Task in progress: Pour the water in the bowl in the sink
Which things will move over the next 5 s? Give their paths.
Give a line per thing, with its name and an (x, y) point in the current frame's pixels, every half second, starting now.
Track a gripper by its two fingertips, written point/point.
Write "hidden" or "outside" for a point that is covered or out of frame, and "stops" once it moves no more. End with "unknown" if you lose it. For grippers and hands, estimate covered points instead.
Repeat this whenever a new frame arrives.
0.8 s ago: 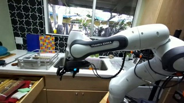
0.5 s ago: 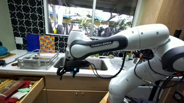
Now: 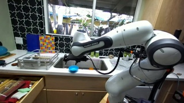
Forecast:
small blue bowl: (73, 69) (73, 69) (73, 69) (73, 69) (73, 69) (74, 69) (74, 69) (75, 68) (78, 61) (79, 58) (76, 56)
gripper: (75, 64)/(66, 64) (76, 66)/(67, 66) (75, 66)/(67, 67) (76, 65)/(68, 66) (75, 67)/(68, 69) (74, 70)/(68, 72) (71, 71)/(70, 71) (71, 69)/(70, 69) (75, 60)/(74, 60) (76, 57)/(75, 57) (74, 54)/(74, 54)

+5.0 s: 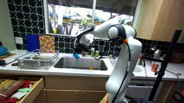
small blue bowl: (76, 56) (73, 51) (72, 50) (71, 52) (71, 56) (70, 61) (71, 64) (71, 67) (70, 69) stops
gripper: (74, 54)/(74, 54) (72, 48)/(71, 48) (71, 47)/(71, 46) (71, 47)/(70, 47) (69, 52)/(69, 51) (68, 59)/(68, 59) (69, 63)/(69, 63) (68, 66)/(67, 66) (67, 67)/(66, 67) (69, 67)/(65, 68) (69, 59)/(63, 60)

